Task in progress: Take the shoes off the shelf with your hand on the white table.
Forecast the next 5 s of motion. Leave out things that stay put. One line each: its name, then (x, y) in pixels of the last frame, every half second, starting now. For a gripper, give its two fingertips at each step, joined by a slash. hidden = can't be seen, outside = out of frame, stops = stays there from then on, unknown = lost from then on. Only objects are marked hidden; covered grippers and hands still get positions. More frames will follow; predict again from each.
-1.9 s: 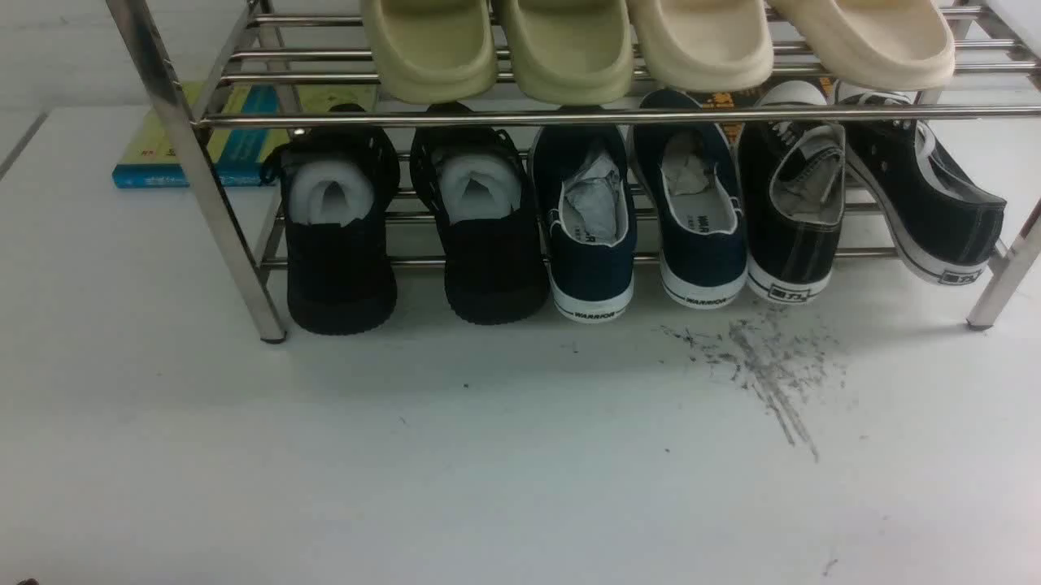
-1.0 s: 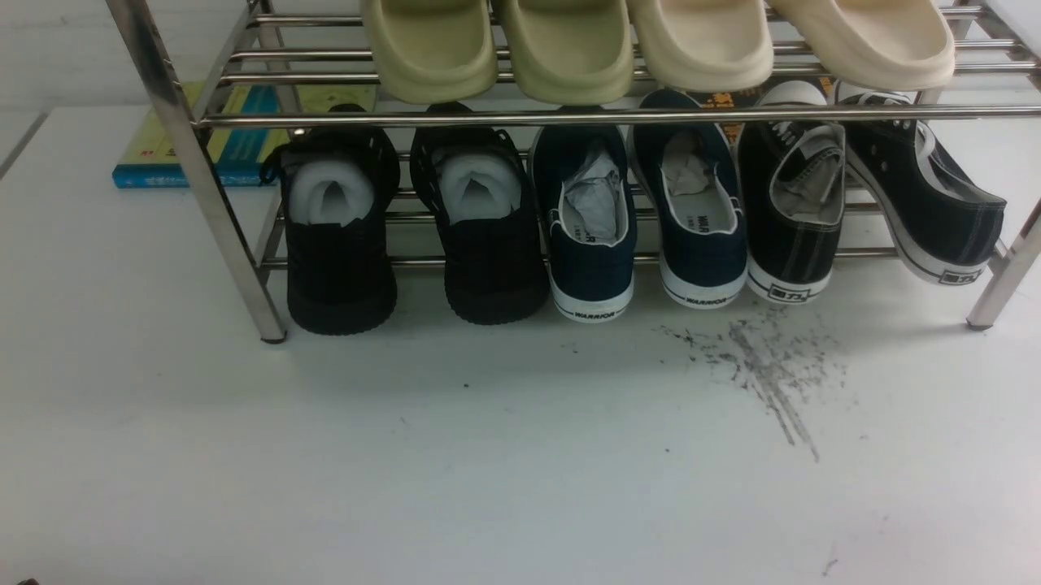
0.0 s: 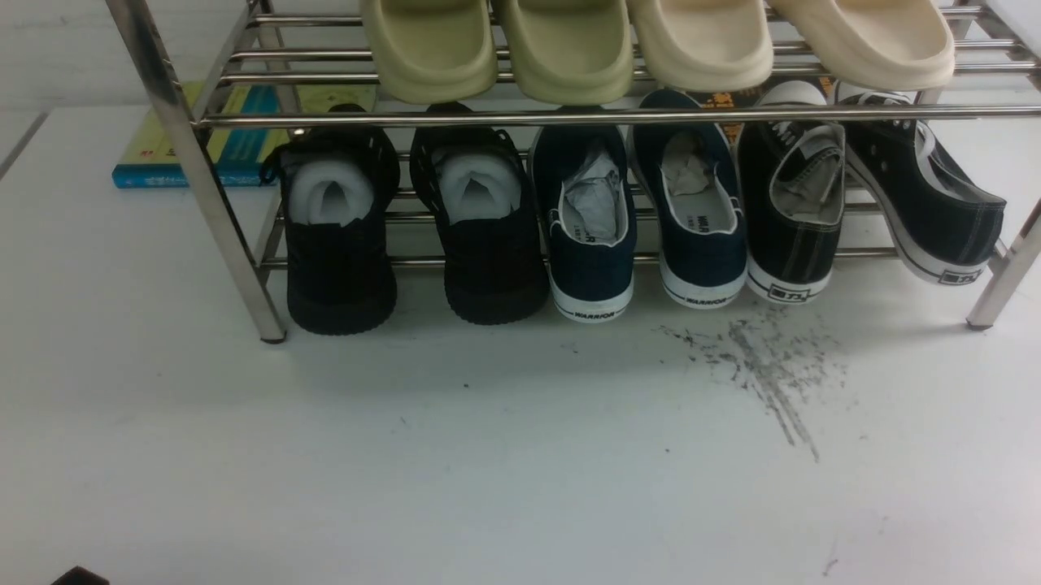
black knit sneaker: (338, 221) (338, 221) (338, 221) (338, 221) (338, 221) (338, 221) (340, 221) (302, 245) (220, 297) (254, 449) (381, 466)
robot's left gripper: outside outside/(88, 574) (4, 530)/(4, 529) (97, 331)/(113, 325) (214, 232)/(276, 213) (245, 225)/(301, 205) (272, 252)/(305, 240) (250, 249)/(252, 248) (126, 256)/(129, 255) (160, 407)/(165, 406) (233, 447)/(240, 443)

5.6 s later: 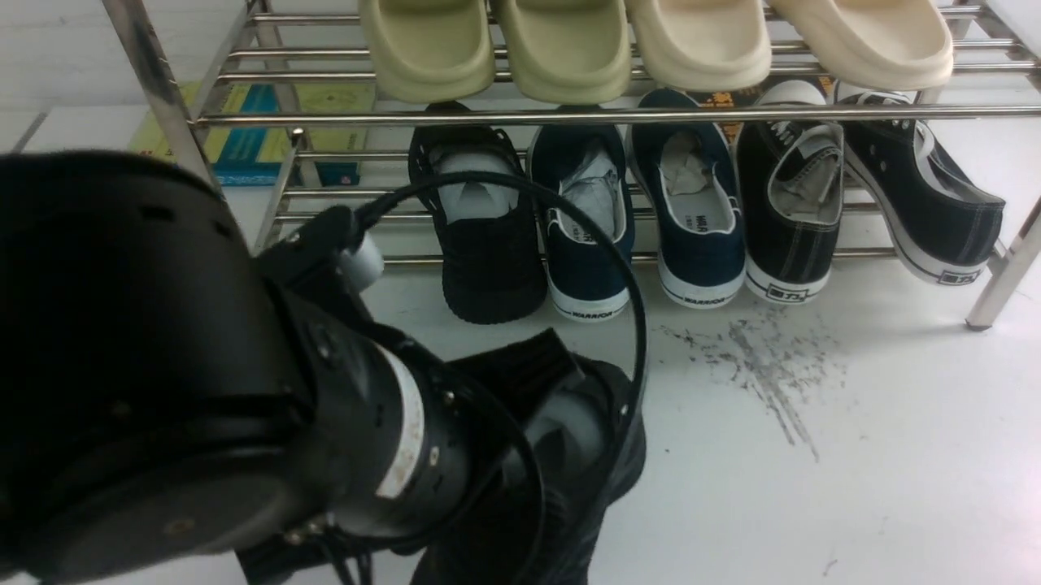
black knit sneaker: (534, 486) (528, 502) (563, 483) stops
robot's left gripper: (465, 476)/(472, 472) (476, 556)/(480, 551) (552, 580)/(562, 569) (511, 537)/(565, 493) (342, 404)/(394, 378) (194, 304)/(195, 304) (278, 368)/(288, 366) (374, 245)/(440, 207) (404, 230)/(463, 192) (413, 243)/(469, 207) (425, 245)/(439, 236)

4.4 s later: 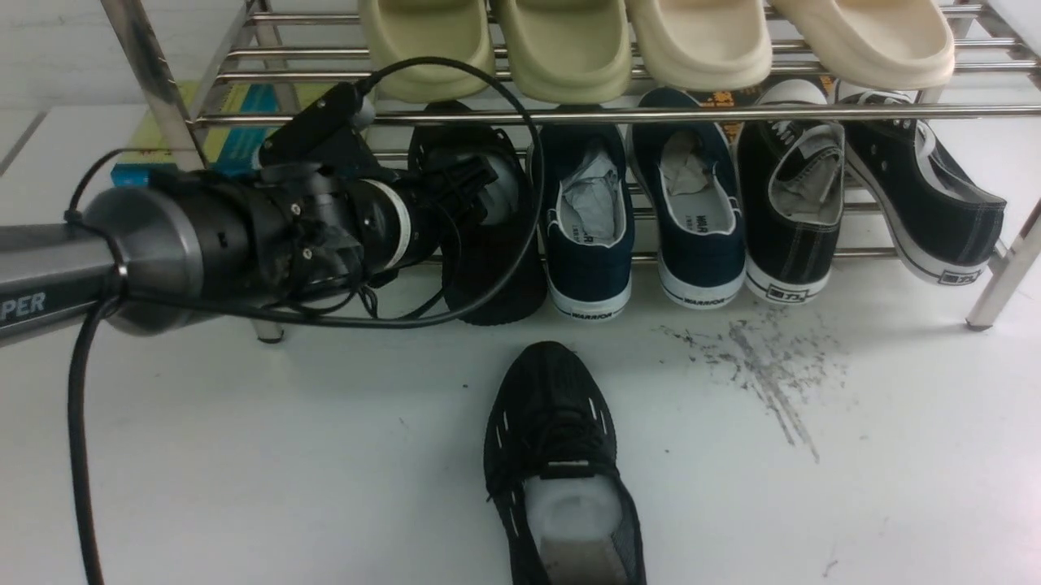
black knit sneaker: (481, 215) (480, 221) (460, 195) (424, 298) (382, 376) (704, 436) (783, 447) (759, 466) (736, 481) stops
robot's left gripper: (411, 238)/(467, 201) (423, 249)/(450, 232) (411, 187)/(412, 186) (354, 309)/(356, 309) (267, 315)/(269, 314) (683, 426)/(686, 425) (747, 469)/(750, 467) (710, 471)/(715, 468) (701, 510)/(712, 503) (707, 518)/(762, 494) (569, 425)/(623, 414)

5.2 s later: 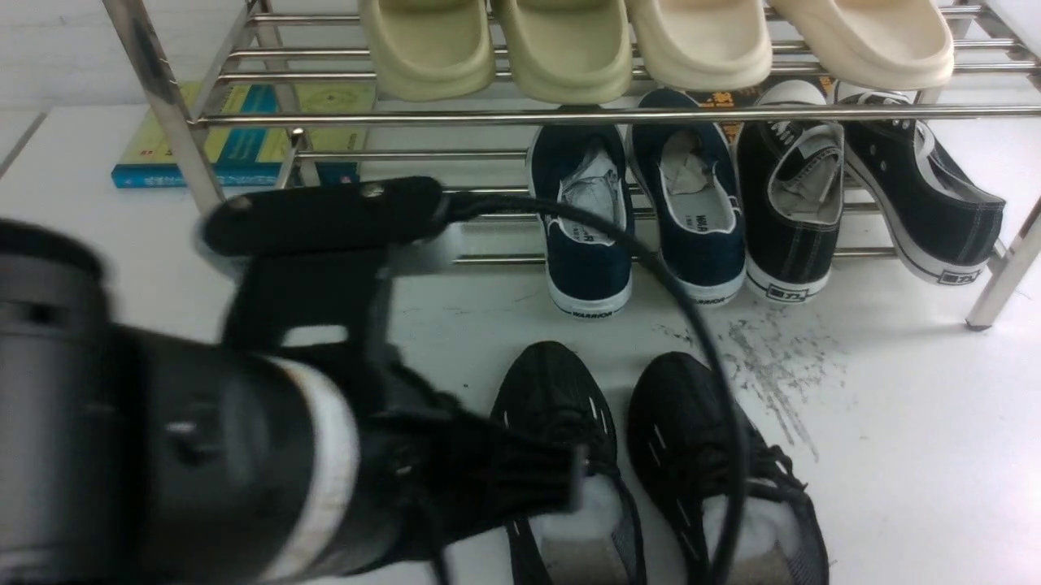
robot's left gripper: (437, 469)/(452, 469) (303, 528)/(303, 528) (320, 439)/(323, 440) (315, 552)/(319, 552) outside outside outside outside stops

